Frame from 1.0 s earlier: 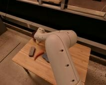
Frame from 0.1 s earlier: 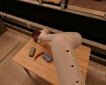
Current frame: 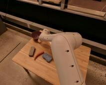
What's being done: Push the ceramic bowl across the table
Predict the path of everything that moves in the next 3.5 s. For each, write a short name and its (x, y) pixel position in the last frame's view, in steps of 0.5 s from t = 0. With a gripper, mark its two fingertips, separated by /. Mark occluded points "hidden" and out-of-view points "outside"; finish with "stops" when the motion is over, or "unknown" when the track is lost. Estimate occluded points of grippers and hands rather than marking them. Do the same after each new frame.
dark purple ceramic bowl: (36, 36) (36, 35) (34, 35) (33, 34) (30, 38) (26, 44) hidden hidden
robot's right gripper: (39, 41)/(43, 36) (38, 41)/(42, 35) (37, 40)/(40, 34) (35, 38)/(39, 32) (34, 38)/(37, 32) stops

